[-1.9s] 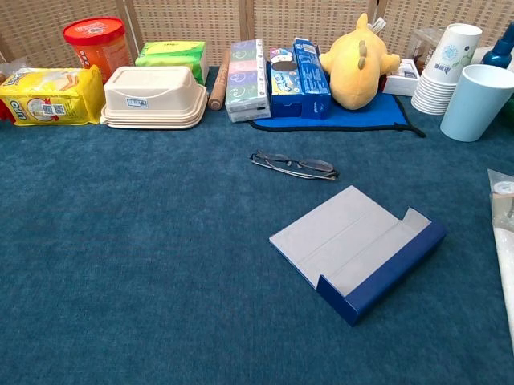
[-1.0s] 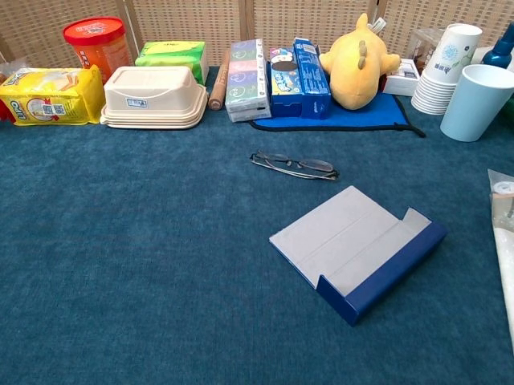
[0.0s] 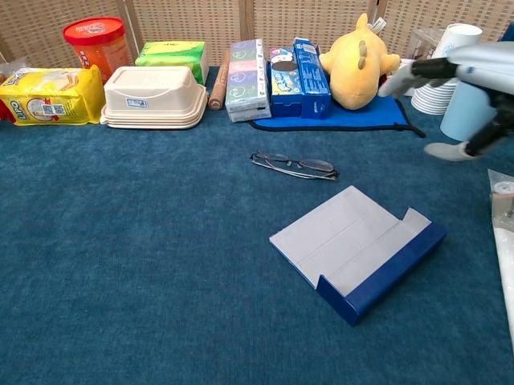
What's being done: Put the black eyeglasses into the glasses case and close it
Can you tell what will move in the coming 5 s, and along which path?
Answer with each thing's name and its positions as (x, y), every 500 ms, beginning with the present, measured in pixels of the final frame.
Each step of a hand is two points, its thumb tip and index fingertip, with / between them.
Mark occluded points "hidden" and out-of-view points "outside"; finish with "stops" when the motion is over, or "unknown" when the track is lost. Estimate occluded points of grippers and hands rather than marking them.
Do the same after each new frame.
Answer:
black eyeglasses: (294, 165) (294, 165) (294, 165) (298, 162) (298, 161) (294, 160) (288, 157) (285, 157) (296, 163) (340, 184) (362, 232)
five-fingered robot hand: (426, 148)/(380, 94) (324, 164)/(288, 118) (290, 176)/(259, 136) (305, 165)/(279, 134) (307, 163)/(286, 140) (300, 163)/(285, 148) (289, 158)/(287, 151) (282, 156)/(286, 149) (292, 160)/(299, 152) (339, 180)/(348, 171) (359, 201)/(367, 191)

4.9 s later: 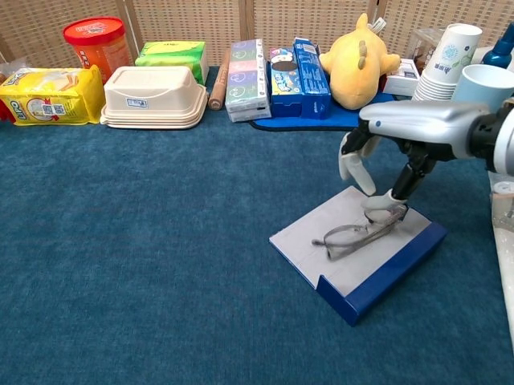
black eyeglasses: (362, 232) (361, 231) (361, 231) (361, 231) (361, 231) (359, 233) (352, 240) (349, 243) (349, 243) (360, 251) (367, 256)
five-fingered robot hand: (362, 204)/(372, 193) (349, 192)/(346, 184) (368, 186)/(355, 170) (385, 184)/(365, 163) (389, 201)/(369, 181) (389, 217)/(370, 197) (382, 222)/(363, 202) (369, 219)/(349, 198) (353, 237)/(333, 212) (366, 256)/(344, 231) (376, 269)/(353, 242)

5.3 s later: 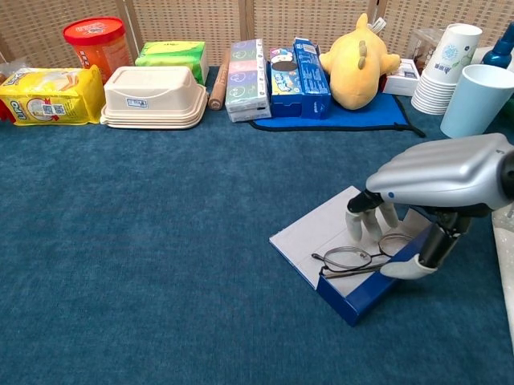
black eyeglasses: (368, 256) (368, 256) (375, 261) (382, 264) (383, 265) (383, 265) (383, 265) (389, 257) (398, 240) (407, 211) (413, 186)
blue glasses case: (360, 251) (360, 251) (361, 252) (363, 253) (364, 253) (364, 253) (364, 253) (368, 247) (374, 233) (380, 207) (386, 186)
five-fingered robot hand: (381, 270)/(357, 240) (344, 271)/(322, 241) (348, 289)/(326, 262) (357, 287)/(329, 254) (348, 292)/(306, 234) (330, 309)/(271, 214) (324, 301)/(263, 200) (346, 298)/(283, 199) (367, 295)/(300, 197) (389, 257)/(327, 165) (399, 212)/(342, 124)

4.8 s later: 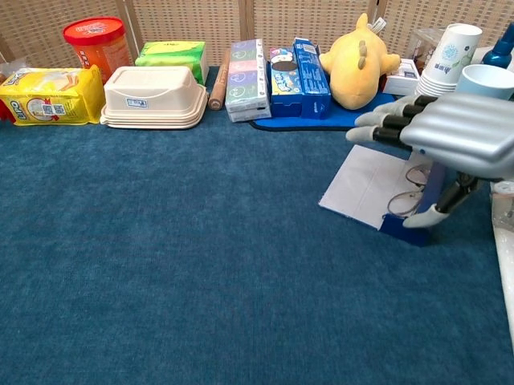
black eyeglasses: (412, 191) (414, 178) (415, 172) (416, 173) (421, 177) (422, 178) (422, 178) (422, 178) (420, 178) (398, 188) (375, 218)
blue glasses case: (385, 190) (389, 180) (390, 176) (391, 176) (396, 181) (398, 182) (398, 182) (398, 182) (395, 182) (380, 201) (373, 245)
five-fingered robot hand: (403, 224)/(346, 136) (393, 195)/(336, 107) (391, 180)/(337, 99) (398, 186)/(346, 116) (415, 199)/(358, 120) (413, 125)/(387, 55) (430, 132)/(413, 82) (450, 164)/(433, 117) (433, 164)/(418, 121) (390, 173)/(372, 130) (342, 213)/(316, 163)

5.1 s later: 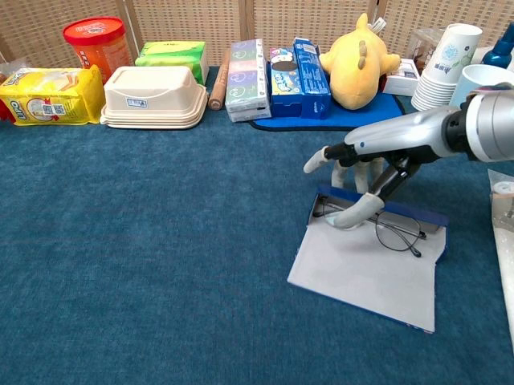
black eyeglasses: (371, 225) (377, 254) (392, 282) (390, 301) (390, 309) (390, 310) (394, 315) stops
blue glasses case: (372, 255) (387, 287) (405, 320) (409, 338) (410, 343) (410, 345) (410, 350) stops
five-fingered robot hand: (333, 222)/(305, 171) (337, 258)/(301, 195) (356, 293)/(310, 217) (350, 318)/(300, 234) (363, 312)/(312, 228) (393, 307)/(341, 227) (414, 316)/(359, 232) (408, 293)/(352, 204) (444, 296)/(362, 176) (500, 377)/(420, 233) (494, 383)/(420, 276)

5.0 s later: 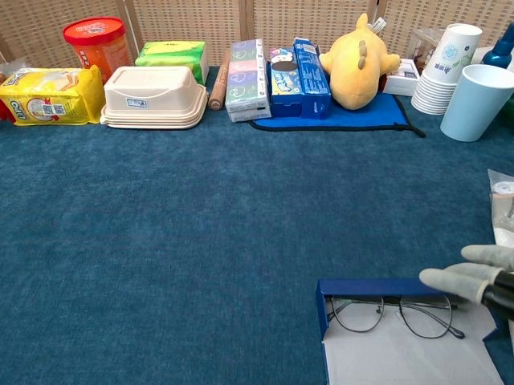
black eyeglasses: (394, 316) (394, 316) (394, 316) (394, 316) (390, 309) (381, 287) (377, 282) (372, 278) (360, 274) (352, 261) hidden
blue glasses case: (410, 351) (410, 351) (410, 351) (410, 351) (409, 344) (403, 320) (396, 306) (386, 299) (373, 276) (360, 261) (353, 238)
five-fingered robot hand: (494, 383)/(420, 276) (472, 383)/(394, 305) (454, 383)/(371, 319) (445, 383)/(361, 316) (438, 383)/(355, 303) (434, 383)/(347, 252) (424, 359)/(387, 310) (407, 351)/(411, 334) (382, 316)/(396, 305) (366, 272)/(364, 245) (360, 239)/(338, 211)

